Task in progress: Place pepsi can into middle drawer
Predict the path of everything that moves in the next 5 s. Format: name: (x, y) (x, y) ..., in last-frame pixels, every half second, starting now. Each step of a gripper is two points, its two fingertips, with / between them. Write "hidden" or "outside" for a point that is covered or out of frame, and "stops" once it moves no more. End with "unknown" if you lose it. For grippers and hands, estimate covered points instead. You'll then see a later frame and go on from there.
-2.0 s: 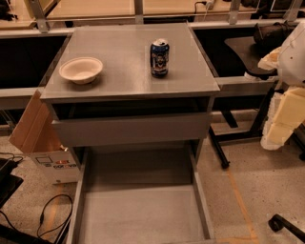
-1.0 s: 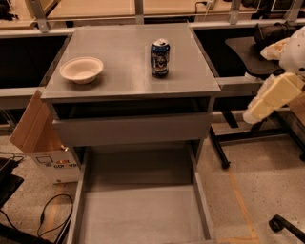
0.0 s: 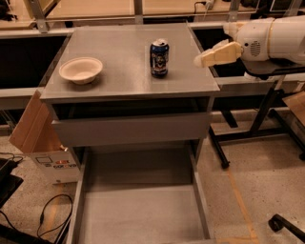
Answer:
blue pepsi can: (160, 58) (160, 58) (160, 58) (160, 58) (160, 58) (156, 58) (150, 58) (150, 48) (155, 58) (167, 88) (170, 104)
white gripper with yellow fingers: (196, 61)/(224, 27) (185, 65)/(214, 32) (167, 67)/(196, 37) (156, 65)/(184, 40) (149, 64)/(173, 45) (143, 59)/(153, 47) (139, 56)/(144, 45) (140, 46)/(144, 35) (143, 56)/(148, 41) (155, 91)/(159, 73) (158, 108)/(161, 89)

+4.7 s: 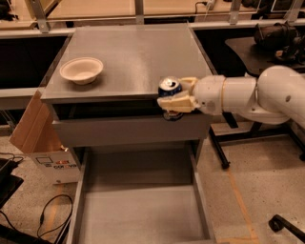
blue pepsi can: (171, 98) (170, 107) (160, 129) (145, 158) (141, 179) (144, 196) (150, 208) (149, 208) (149, 207) (151, 211) (152, 212)
white gripper with yellow fingers: (159, 102)/(162, 84) (157, 111)/(160, 92) (148, 133)/(151, 114) (135, 163)/(139, 144) (133, 186)/(135, 166) (136, 202)/(138, 182) (142, 214)/(144, 194) (142, 214)/(144, 194) (141, 213)/(143, 193) (142, 227)/(152, 186) (143, 228)/(155, 180)

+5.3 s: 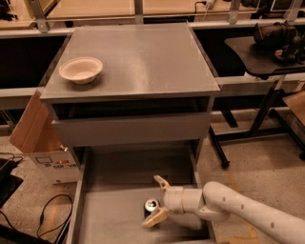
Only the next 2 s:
white gripper with yellow fingers: (143, 225)/(155, 177) (148, 203)/(154, 151) (154, 181)/(157, 123) (155, 170)/(159, 106) (154, 165)/(158, 99)

